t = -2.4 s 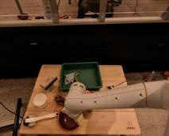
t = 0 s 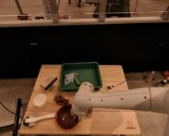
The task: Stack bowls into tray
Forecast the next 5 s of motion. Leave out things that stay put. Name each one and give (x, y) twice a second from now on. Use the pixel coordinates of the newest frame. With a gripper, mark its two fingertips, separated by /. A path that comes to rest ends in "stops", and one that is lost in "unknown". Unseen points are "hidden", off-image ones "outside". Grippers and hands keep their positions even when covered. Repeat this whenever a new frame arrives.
dark red bowl: (67, 117) (67, 114) (67, 112) (67, 109) (66, 107) (66, 104) (66, 100) (65, 98) (65, 96) (63, 96) (62, 91)
bunch of dark grapes: (63, 101) (63, 100) (62, 100) (62, 99) (62, 99) (62, 99) (62, 98) stops
robot's right gripper: (81, 123)/(71, 115) (78, 120)/(74, 117) (77, 116)/(76, 115) (76, 115)/(75, 114) (75, 113)/(74, 112) (75, 112)/(72, 109) (73, 107)/(71, 105) (72, 104)/(71, 103) (72, 101)/(70, 100) (70, 101)/(69, 100) (70, 97)/(68, 96)

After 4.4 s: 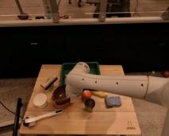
dark red bowl: (63, 96) (62, 92) (63, 87) (66, 81) (73, 77) (77, 75) (80, 73) (83, 72) (85, 73) (86, 74) (87, 76)
robot's right gripper: (70, 102)/(69, 100) (69, 98)/(68, 97) (71, 94)/(70, 92) (75, 86)/(74, 85) (83, 81)/(81, 81) (86, 79)/(85, 78) (89, 77)/(87, 76) (92, 75)/(91, 74) (93, 76)/(92, 75) (96, 80)/(88, 73) (98, 81)/(86, 71)

